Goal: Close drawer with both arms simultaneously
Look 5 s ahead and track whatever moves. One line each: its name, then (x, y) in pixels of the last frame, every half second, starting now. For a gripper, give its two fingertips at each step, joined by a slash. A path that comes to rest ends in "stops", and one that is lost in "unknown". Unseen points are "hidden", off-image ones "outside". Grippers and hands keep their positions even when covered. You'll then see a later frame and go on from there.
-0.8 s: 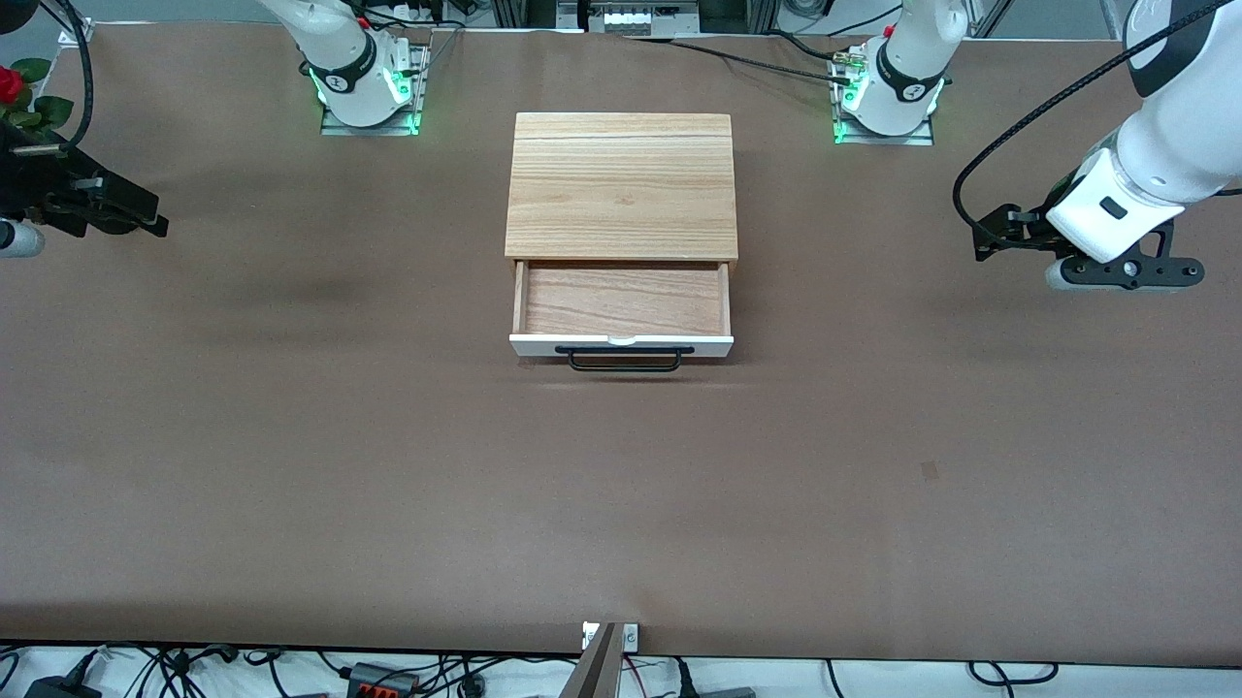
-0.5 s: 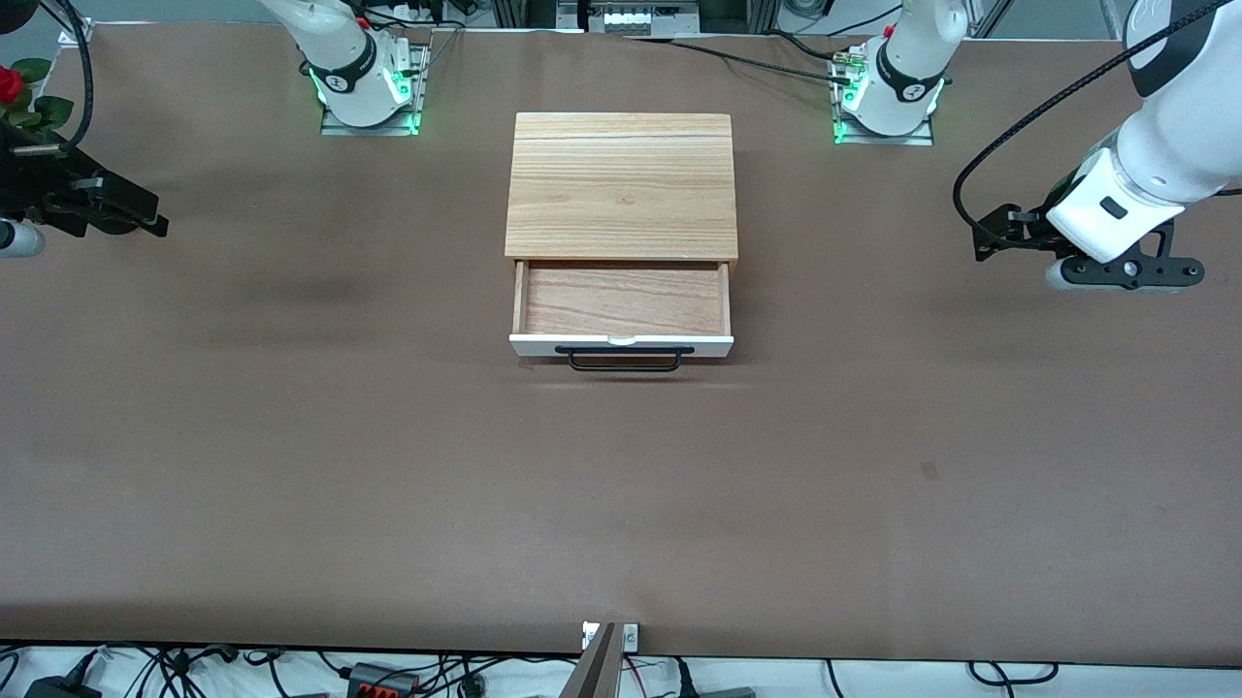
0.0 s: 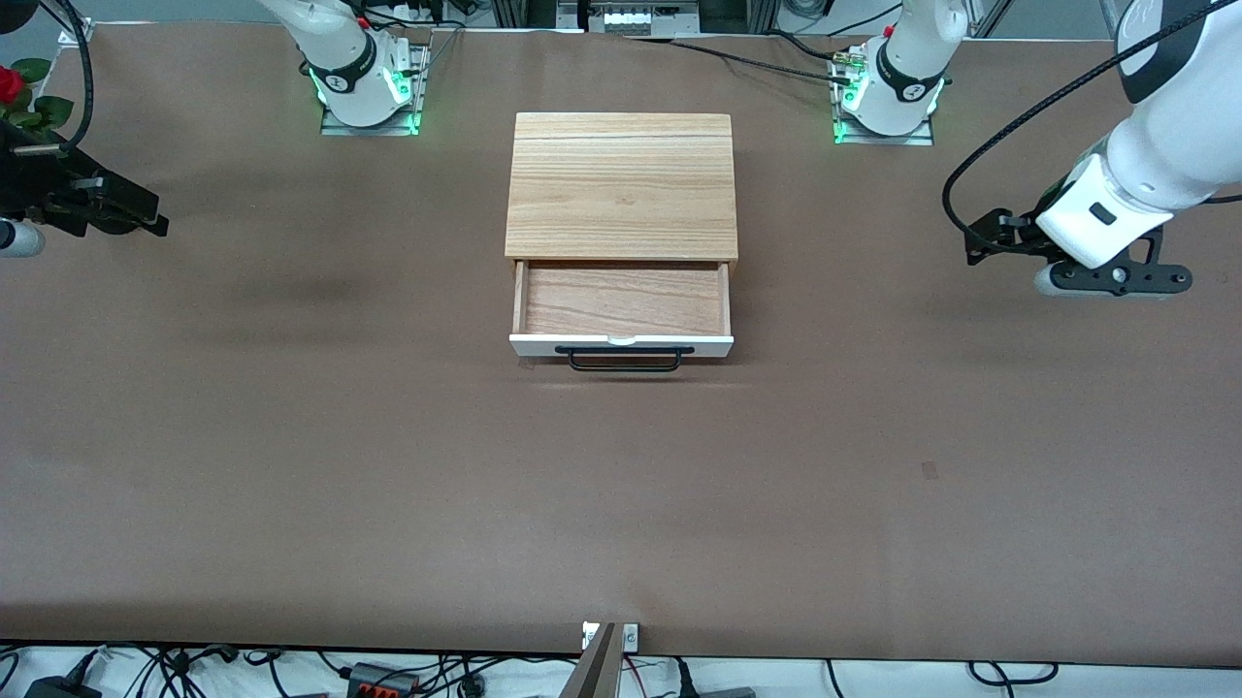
white-front wooden drawer: (621, 281) (621, 281) (621, 281) (621, 281) (621, 281) (621, 278) (621, 270) (621, 255) (621, 234) (621, 213) (621, 205)
robot's left gripper: (971, 259)/(1045, 262) (884, 293)/(952, 304) (796, 337)/(857, 349) (756, 365)/(812, 376) (712, 362)/(767, 376) (709, 357)/(763, 371) (708, 345)/(761, 359) (703, 325)/(755, 341) (696, 299)/(746, 316) (700, 279)/(750, 298) (705, 274)/(755, 294)
robot's right gripper: (88, 230)/(162, 229) (115, 237)/(186, 236) (248, 260)/(293, 249) (390, 319)/(429, 304) (484, 361)/(522, 348) (505, 372)/(539, 357) (523, 362)/(558, 347) (531, 344)/(565, 328) (538, 319)/(569, 303) (532, 299)/(563, 284) (529, 292)/(560, 277)

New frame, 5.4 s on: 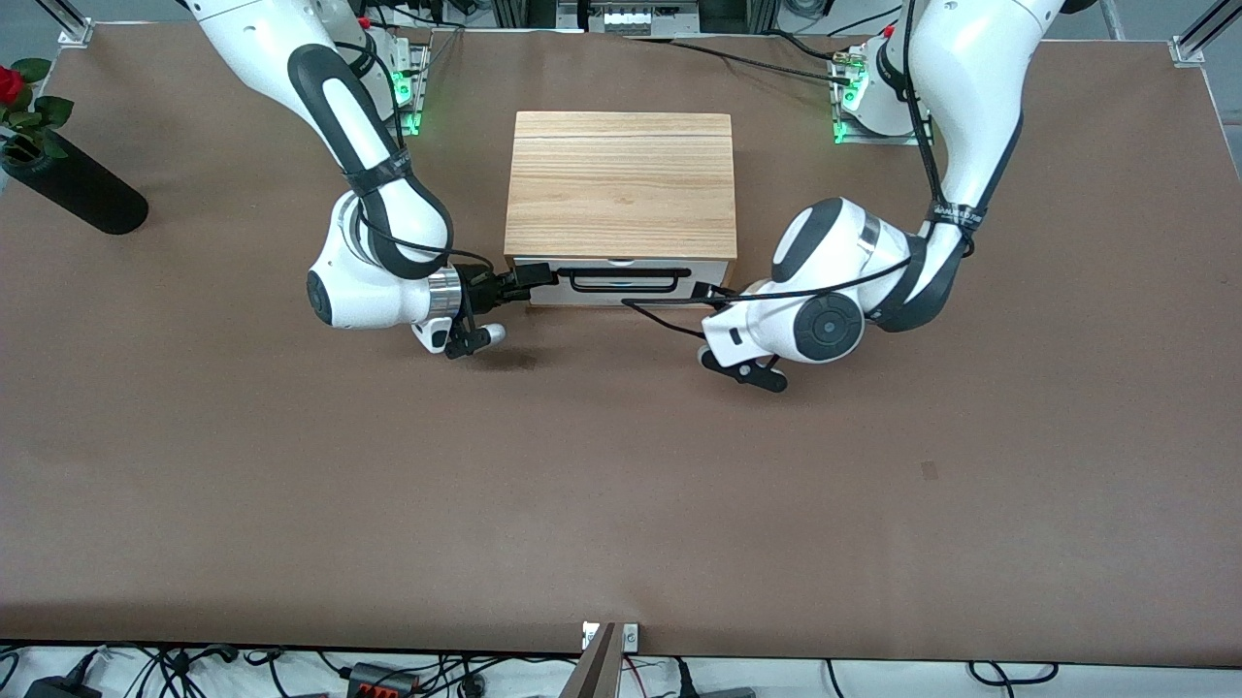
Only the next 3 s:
robot's left gripper: (704, 295)/(754, 314) (748, 337)/(800, 356) (848, 359)/(901, 387) (978, 323)/(1049, 330) (1011, 283)/(1092, 286) (981, 266)/(1059, 270) (973, 248)/(1047, 250)
robot's right gripper: (529, 292)/(560, 277) (495, 317)/(531, 288) (309, 338)/(359, 307) (143, 304)/(212, 279) (73, 239)/(150, 226) (81, 238)/(159, 233) (75, 226)/(152, 224)

